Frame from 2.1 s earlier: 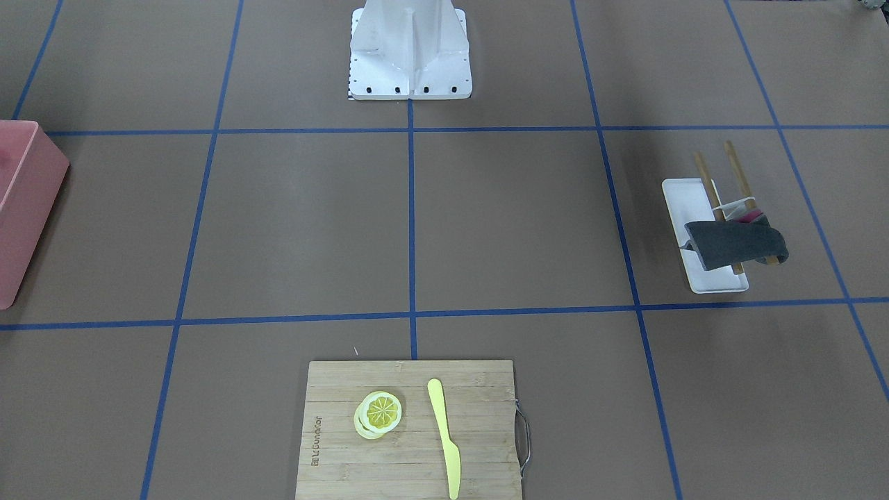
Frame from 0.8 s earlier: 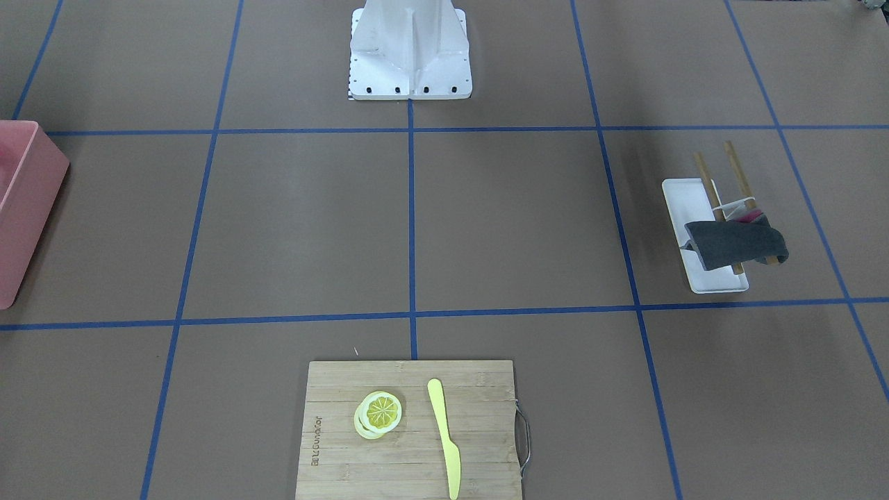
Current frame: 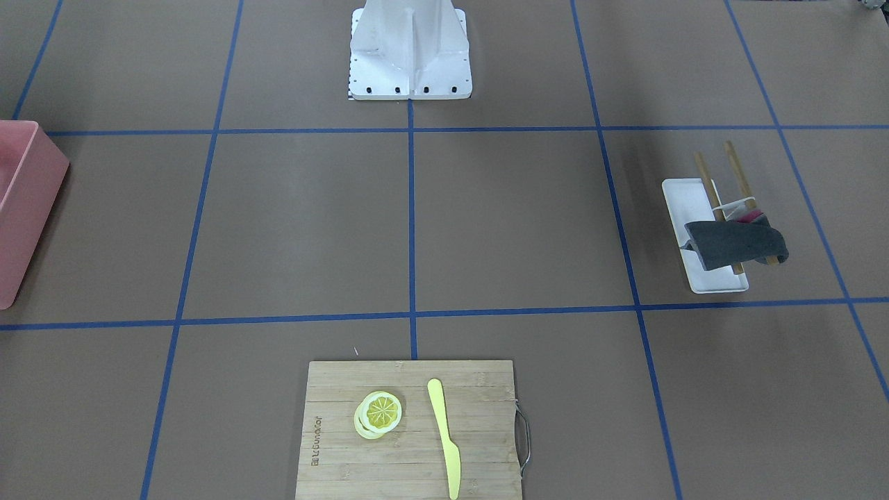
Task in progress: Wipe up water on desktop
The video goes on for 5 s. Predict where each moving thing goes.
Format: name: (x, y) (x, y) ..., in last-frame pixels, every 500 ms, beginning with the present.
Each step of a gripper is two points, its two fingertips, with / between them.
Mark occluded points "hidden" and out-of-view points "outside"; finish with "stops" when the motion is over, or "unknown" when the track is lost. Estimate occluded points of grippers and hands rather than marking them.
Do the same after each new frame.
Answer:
robot's left gripper: outside outside outside outside outside (842, 215)/(804, 222) (809, 228)/(770, 237) (793, 236)/(754, 244) (769, 242)/(758, 244) (774, 241)/(771, 242) (805, 241)/(802, 242)

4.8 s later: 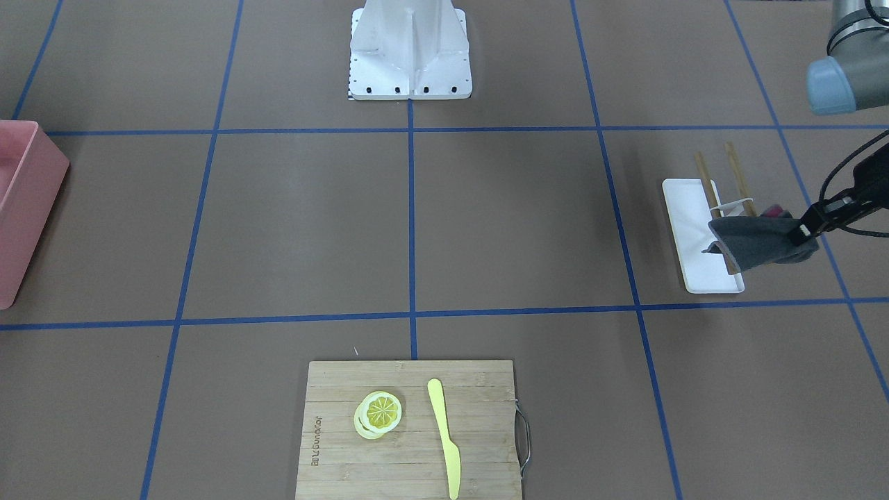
dark grey cloth: (761, 240) (712, 247) (661, 254) (544, 247) (459, 240) (404, 232) (381, 218) (357, 203) (336, 191) stops
robot's left gripper: (795, 240)/(792, 241) (800, 246)/(797, 248) (701, 249)/(698, 252) (564, 239)/(561, 242) (501, 231)/(498, 235) (428, 220)/(424, 223) (377, 192)/(373, 195) (360, 177)/(356, 179) (361, 180)/(357, 182) stops
robot's right gripper: outside outside outside (78, 198)/(22, 243) (224, 177)/(178, 228) (332, 160)/(290, 208) (347, 155)/(307, 202) (355, 152)/(317, 199) (357, 159)/(329, 194) (356, 164)/(334, 191) (352, 171)/(340, 185)

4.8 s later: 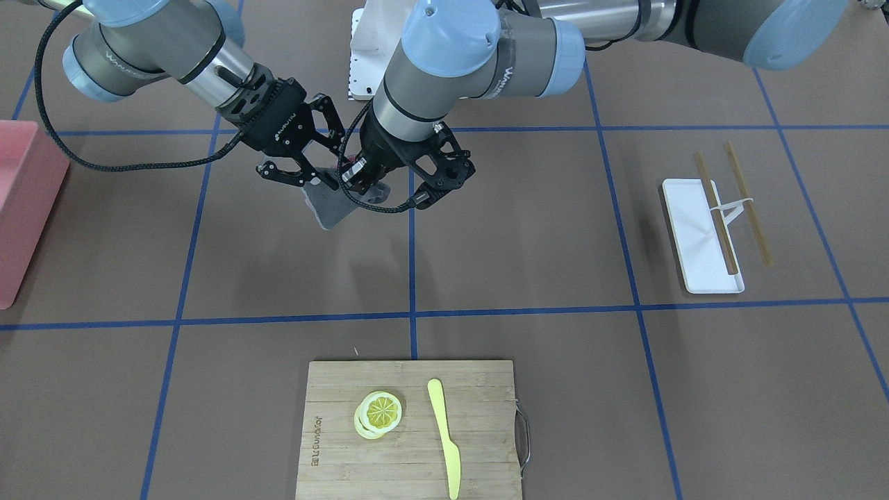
dark grey cloth: (339, 196) (343, 193) (333, 195) (292, 208) (243, 222) (125, 259) (164, 246) (215, 230) (265, 214) (293, 198) (273, 212)
robot's left gripper: (364, 186)/(360, 188) (365, 186)/(360, 190) (387, 183)/(352, 203) (466, 203)/(423, 229) (601, 239)/(559, 260) (720, 232)/(673, 248) (808, 228)/(758, 242) (835, 231)/(782, 245) (850, 237)/(795, 252) (858, 240)/(800, 254) (858, 238)/(799, 252)
robot's right gripper: (353, 168)/(337, 188) (346, 175)/(344, 178) (343, 172)/(341, 175) (305, 187)/(303, 189) (213, 216)/(211, 218) (117, 245)/(114, 247) (148, 243)/(146, 245) (205, 227)/(203, 229) (278, 196)/(276, 197) (314, 170)/(313, 172) (288, 201)/(286, 202)

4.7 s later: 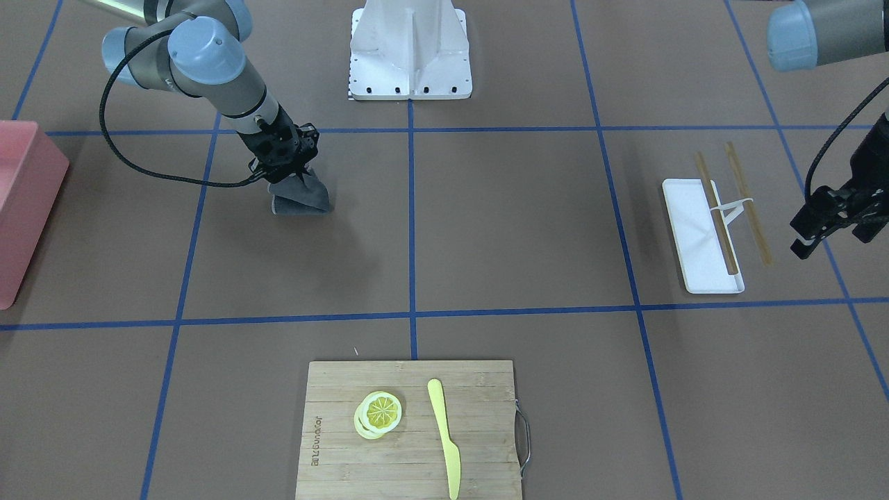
dark grey cloth: (300, 193) (260, 221) (220, 249) (191, 268) (211, 242) (231, 217) (249, 195) (230, 232) (212, 268) (143, 306) hidden
robot's right gripper: (308, 177)/(306, 178) (275, 213)/(273, 214) (227, 245)/(224, 247) (176, 265)/(174, 267) (183, 237)/(180, 239) (227, 196)/(225, 198) (256, 176)/(254, 177) (259, 205)/(257, 206) (220, 255)/(218, 256) (143, 292)/(140, 293) outside

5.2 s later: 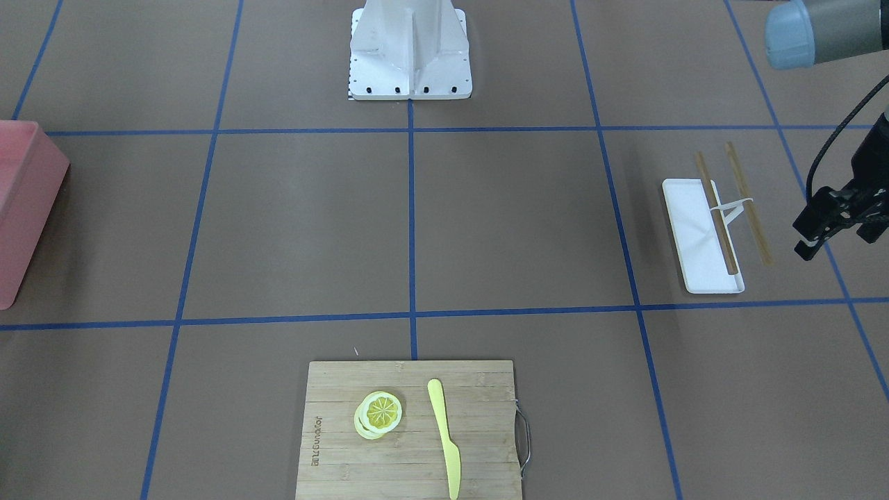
robot's left gripper: (862, 240)/(804, 255) (863, 239)/(805, 254) (863, 239)/(804, 254) (865, 233)/(808, 248) outside/(847, 237) outside outside outside outside stops

